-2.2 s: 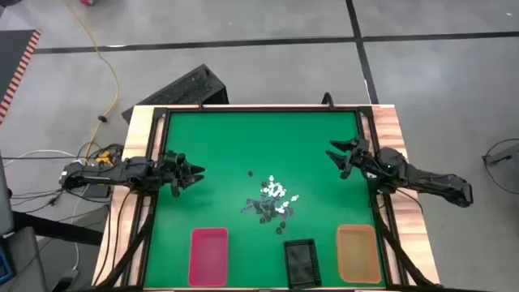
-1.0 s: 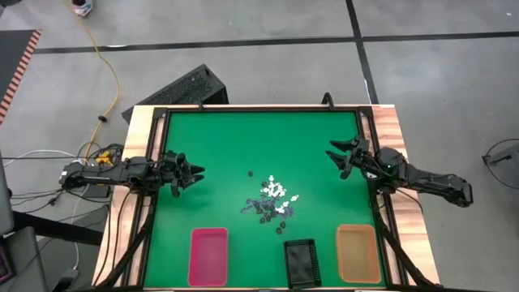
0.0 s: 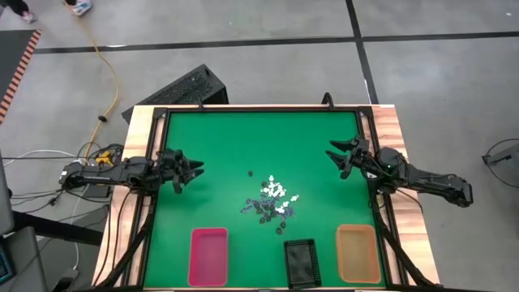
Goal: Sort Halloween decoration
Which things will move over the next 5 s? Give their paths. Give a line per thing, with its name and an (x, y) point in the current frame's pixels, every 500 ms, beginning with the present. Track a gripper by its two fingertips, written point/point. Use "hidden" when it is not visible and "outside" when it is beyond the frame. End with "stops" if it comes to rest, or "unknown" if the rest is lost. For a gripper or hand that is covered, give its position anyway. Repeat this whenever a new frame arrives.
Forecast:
robot's left gripper: (204, 164)/(204, 170) (198, 151)/(199, 153) (189, 141)/(186, 143) (189, 135)/(187, 137) (192, 139)/(189, 142) (190, 135)/(187, 139) (204, 142)/(204, 146) (210, 149)/(213, 152) (211, 157)/(214, 160) (214, 162)/(219, 165) (214, 163)/(219, 166)
robot's right gripper: (324, 152)/(328, 143) (324, 152)/(328, 143) (324, 152)/(328, 143) (329, 140)/(330, 140) (339, 134)/(339, 128) (301, 144)/(305, 134) (286, 150)/(292, 139) (288, 160)/(297, 152) (283, 189)/(291, 179) (289, 204)/(294, 192) (299, 200)/(297, 187)

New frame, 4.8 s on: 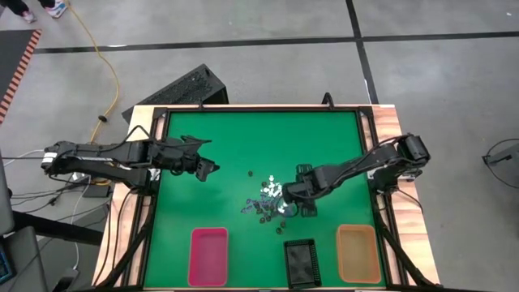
robot's right gripper: (300, 199)/(299, 186) (296, 202)/(293, 189) (298, 208)/(295, 198) (299, 199)/(299, 197) (338, 216)/(339, 215) (359, 240)/(360, 238) (355, 245)/(360, 235) (299, 200)/(303, 190) (288, 201)/(288, 191) (283, 200)/(282, 190) (283, 196)/(282, 191)

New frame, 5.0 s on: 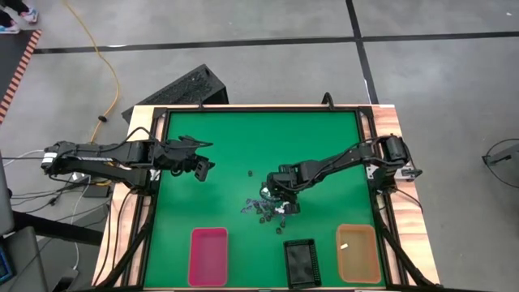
small white ghost decoration: (285, 204) (285, 204) (285, 204) hidden hidden hidden hidden hidden hidden hidden (357, 252)
robot's right gripper: (283, 196)/(282, 191) (286, 192)/(286, 192) (297, 199)/(297, 198) (288, 209)/(287, 200) (284, 209)/(283, 202) (284, 204)/(284, 204) (290, 203)/(290, 203) (338, 228)/(338, 228) (362, 252)/(363, 250) (350, 248)/(354, 240) (299, 204)/(302, 196)

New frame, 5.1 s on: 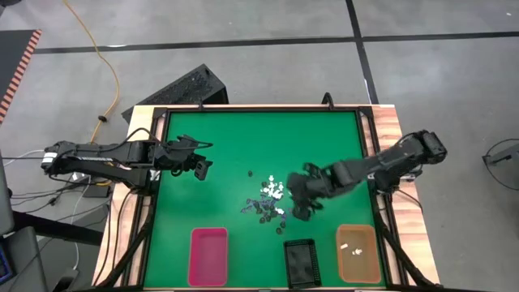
small white ghost decoration: (278, 195) hidden hidden hidden hidden hidden (353, 242) (354, 240) (355, 238) stops
robot's right gripper: (290, 198)/(292, 191) (277, 196)/(277, 188) (279, 201)/(279, 194) (280, 198)/(280, 197) (299, 199)/(299, 197) (347, 232)/(348, 230) (361, 245)/(364, 241) (350, 244)/(356, 236) (305, 196)/(310, 190) (283, 186)/(290, 182) (278, 187)/(284, 184)

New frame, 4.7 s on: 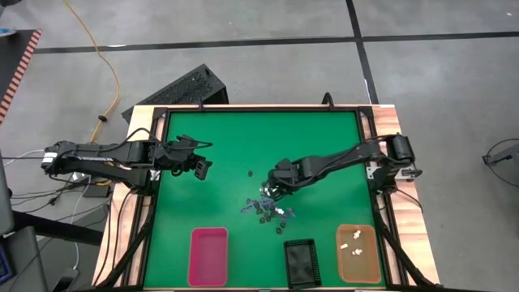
robot's right gripper: (282, 188)/(288, 184) (278, 185)/(284, 182) (278, 187)/(285, 184) (283, 192)/(284, 192) (306, 204)/(307, 203) (357, 241)/(359, 241) (361, 252)/(366, 251) (353, 249)/(362, 246) (348, 246)/(358, 242) (332, 244)/(340, 238) (289, 197)/(294, 189)

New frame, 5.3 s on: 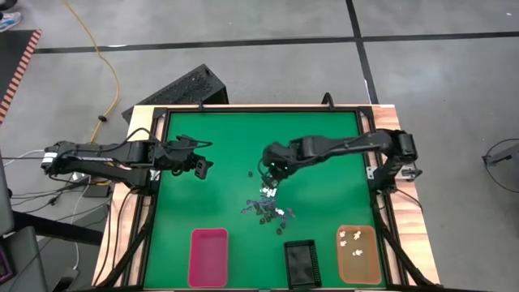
robot's right gripper: (272, 174)/(278, 169) (268, 178)/(275, 175) (268, 180)/(275, 177) (268, 184)/(274, 181) (270, 184)/(271, 183) (285, 189)/(287, 188) (340, 218)/(342, 217) (366, 248)/(368, 247) (362, 255)/(368, 253) (347, 251)/(356, 248) (286, 200)/(293, 195)

